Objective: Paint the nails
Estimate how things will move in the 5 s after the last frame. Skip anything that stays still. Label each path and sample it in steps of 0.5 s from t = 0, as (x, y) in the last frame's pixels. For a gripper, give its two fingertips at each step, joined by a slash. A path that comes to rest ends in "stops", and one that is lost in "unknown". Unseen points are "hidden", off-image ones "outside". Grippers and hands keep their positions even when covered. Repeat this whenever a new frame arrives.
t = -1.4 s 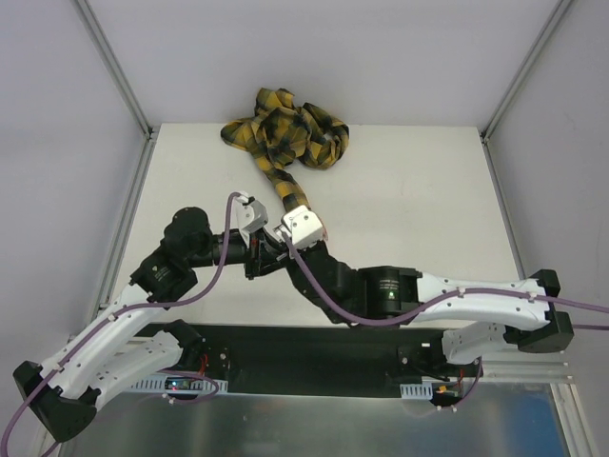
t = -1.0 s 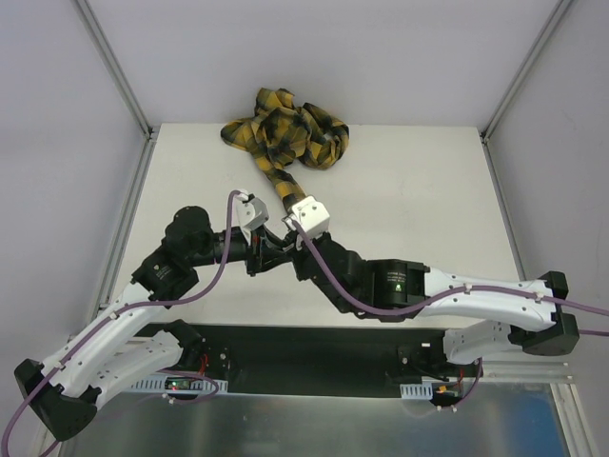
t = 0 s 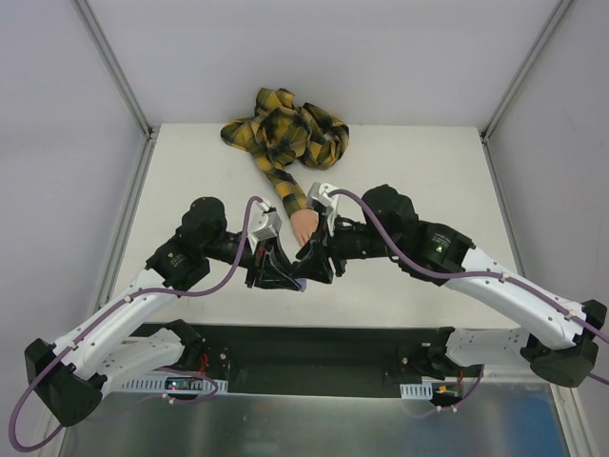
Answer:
purple nail polish bottle: (301, 282) (298, 272) hidden (303, 261) (304, 274) (304, 275) hidden (304, 271) (304, 284) (304, 279) hidden
robot's left gripper: (302, 282)/(301, 286) (300, 272)/(300, 275) (295, 250)/(296, 254) (303, 259)/(304, 263) (306, 274)/(305, 277) (301, 263)/(302, 266) (296, 249)/(297, 252) (306, 276)/(305, 280) (304, 284)/(304, 288) (299, 263)/(300, 267) (282, 240)/(284, 243)
robot's right gripper: (292, 271)/(296, 257) (286, 257)/(286, 256) (293, 240)/(294, 240) (311, 243)/(330, 227) (296, 261)/(304, 250) (298, 253)/(299, 252) (295, 238)/(298, 237) (301, 255)/(320, 231) (295, 280)/(298, 269) (292, 259)/(293, 257) (278, 233)/(281, 232)

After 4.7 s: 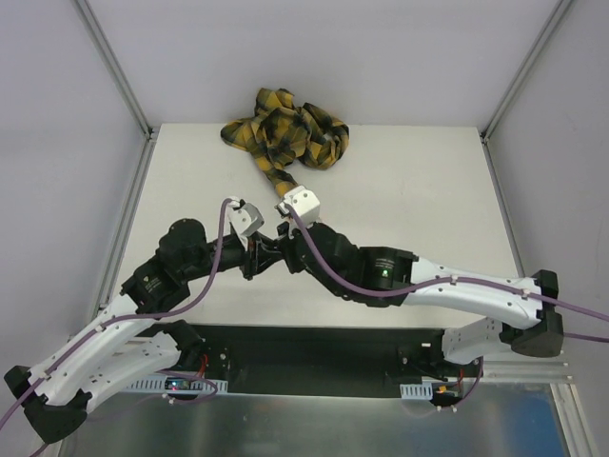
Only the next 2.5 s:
purple nail polish bottle: hidden (282, 244) (321, 237) hidden hidden hidden
robot's left gripper: (284, 245)/(286, 249) (278, 231)/(288, 245) (268, 221)/(289, 250) stops
robot's right gripper: (278, 239)/(281, 237) (282, 231)/(285, 230) (342, 223)/(345, 223) (393, 241)/(396, 242) stops

